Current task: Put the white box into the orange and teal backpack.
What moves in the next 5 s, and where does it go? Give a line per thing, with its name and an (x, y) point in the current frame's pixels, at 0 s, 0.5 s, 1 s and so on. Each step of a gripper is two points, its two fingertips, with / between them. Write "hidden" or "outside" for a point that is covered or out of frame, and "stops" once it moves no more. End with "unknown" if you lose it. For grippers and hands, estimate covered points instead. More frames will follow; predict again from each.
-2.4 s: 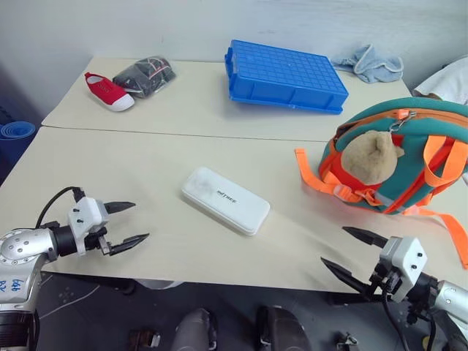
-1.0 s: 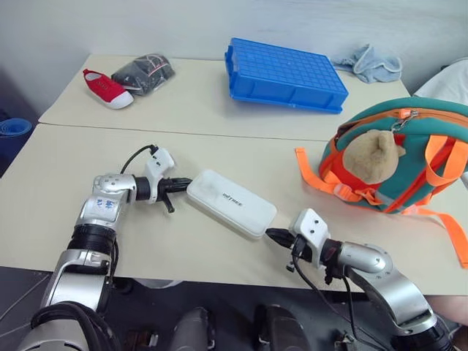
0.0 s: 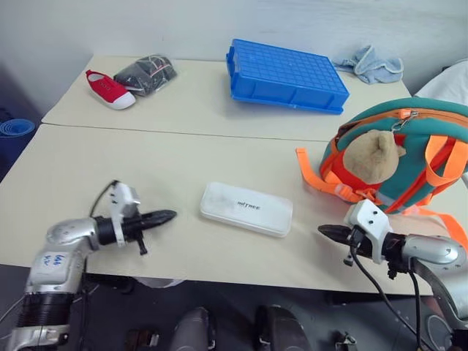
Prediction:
white plastic box: (247, 210) (251, 210) (264, 215) (267, 216) (267, 216) (267, 216) (264, 218) (254, 204) (239, 198) (229, 198) (213, 185)
orange and teal backpack: (401, 155) (401, 155) (401, 155) (401, 155) (401, 155) (401, 155) (401, 155) (401, 155) (401, 155) (402, 153) (383, 151)
tan plush bear keychain: (371, 157) (371, 157) (371, 157) (371, 157) (371, 157) (371, 157) (371, 157) (371, 157) (371, 157) (373, 156) (344, 151)
left gripper: (176, 212)/(176, 214) (202, 196)/(202, 198) (217, 203)/(217, 206) (201, 216)/(198, 217) (213, 212)/(208, 217) (234, 204)/(227, 214) (247, 211)/(240, 218) (240, 207)/(235, 210) (222, 206)/(217, 201) (213, 209)/(208, 198) (200, 196)/(195, 187)
right gripper: (317, 229)/(319, 227) (302, 219)/(304, 217) (308, 220)/(310, 217) (320, 220)/(321, 217) (317, 218)/(319, 216) (312, 216)/(314, 214) (306, 217)/(308, 215) (309, 229)/(315, 219) (368, 236)/(395, 219) (379, 208)/(416, 191) (335, 187)/(363, 172)

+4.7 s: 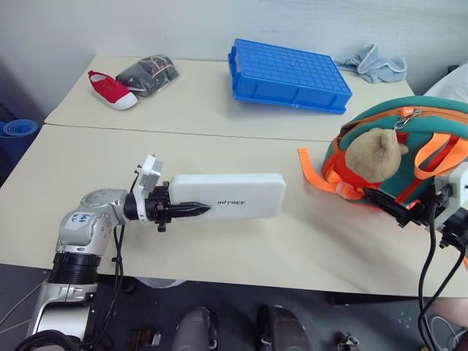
white plastic box: (227, 196) (202, 180) (175, 167) (195, 140) (226, 152) (247, 161) (256, 159) (248, 143) (220, 133) (249, 163) (300, 166)
orange and teal backpack: (402, 152) (367, 156) (327, 168) (327, 195) (328, 191) (332, 187) (333, 185) (330, 181) (329, 186) (329, 189) (336, 185)
tan plush bear keychain: (374, 155) (318, 153) (254, 159) (290, 211) (287, 210) (290, 200) (292, 195) (280, 180) (279, 195) (279, 209) (270, 191)
left gripper: (211, 208)/(207, 197) (192, 191)/(185, 182) (170, 177)/(162, 169) (181, 158)/(172, 149) (205, 168)/(197, 154) (226, 173)/(225, 156) (234, 171)/(233, 154) (227, 156)/(225, 140) (199, 149)/(196, 132) (224, 176)/(225, 157) (279, 185)/(285, 161)
right gripper: (363, 189)/(399, 173) (310, 194)/(334, 179) (248, 210)/(263, 196) (312, 243)/(320, 225) (304, 234)/(314, 217) (301, 230)/(312, 213) (297, 228)/(309, 212) (293, 228)/(306, 212) (291, 231)/(303, 214) (290, 231)/(302, 214) (286, 228)/(298, 211)

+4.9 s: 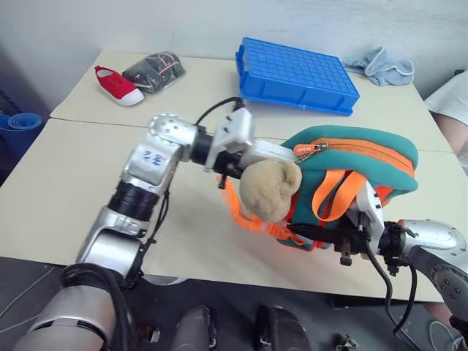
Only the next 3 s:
orange and teal backpack: (336, 185) (333, 184) (327, 180) (324, 179) (322, 178) (319, 184) (322, 180)
tan plush bear keychain: (269, 189) (275, 200) (276, 191) (254, 169) (232, 148) (227, 196) (230, 184)
left gripper: (276, 182)/(279, 162) (291, 195)/(306, 158) (228, 203)/(235, 165) (227, 180)/(230, 155) (227, 158)/(225, 145) (223, 206)/(223, 196) (192, 222)/(186, 193)
right gripper: (286, 227)/(298, 210) (286, 231)/(298, 214) (286, 223)/(298, 206) (286, 223)/(298, 206) (285, 222)/(298, 206) (285, 219)/(299, 204) (315, 231)/(342, 203)

